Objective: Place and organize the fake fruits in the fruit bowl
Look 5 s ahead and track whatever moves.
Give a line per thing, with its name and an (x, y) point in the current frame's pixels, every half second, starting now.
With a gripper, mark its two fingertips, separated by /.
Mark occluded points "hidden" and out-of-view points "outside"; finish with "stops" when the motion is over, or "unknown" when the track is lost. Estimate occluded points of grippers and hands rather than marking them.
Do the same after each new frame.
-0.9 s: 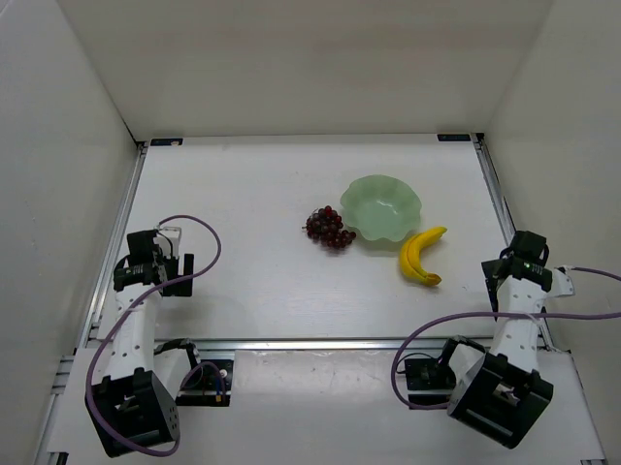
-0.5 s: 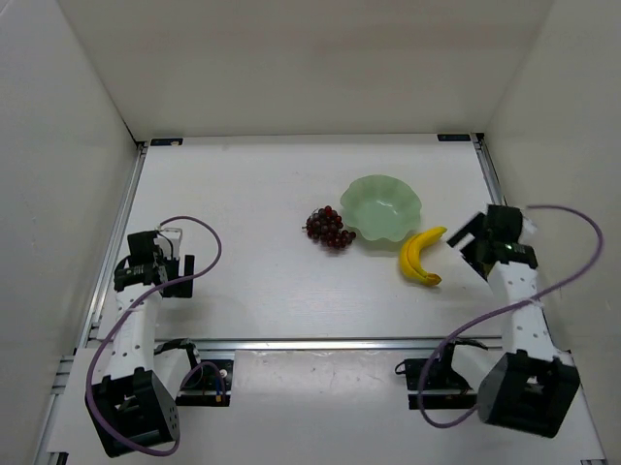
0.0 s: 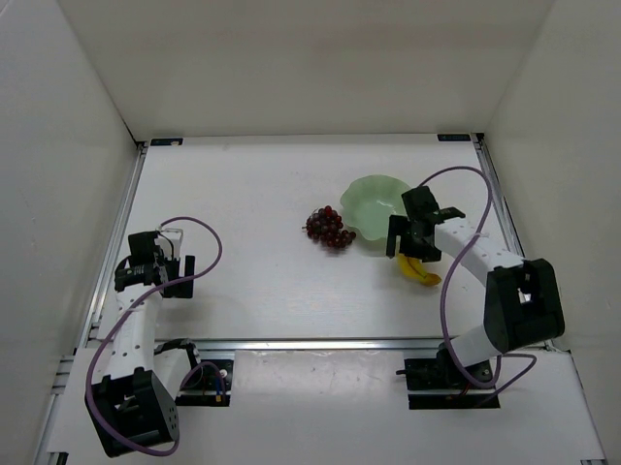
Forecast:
yellow banana bunch: (418, 257) (435, 255) (402, 225) (371, 198) stops
dark red grape bunch: (329, 228) (329, 228) (329, 228) (329, 228) (329, 228) (340, 220) (367, 202) (394, 183) (397, 202) (396, 213) (396, 213)
robot's left gripper: (153, 289)/(186, 291) (153, 289)/(186, 291) (152, 289)/(186, 291) (157, 251)/(191, 255) (225, 240)/(250, 256) (236, 249)/(258, 268) (236, 228)/(257, 253) (281, 216)/(297, 241) (282, 220)/(301, 244) (262, 228)/(283, 251) (235, 244)/(258, 265)
robot's right gripper: (393, 255)/(422, 259) (422, 253)/(437, 257) (382, 187)/(397, 189) (343, 202)/(374, 198) (310, 225)/(339, 216) (319, 241)/(338, 235) (320, 216)/(328, 215) (395, 172)/(404, 176) (387, 182)/(417, 194) (454, 208)/(480, 231) (451, 235)/(473, 260)

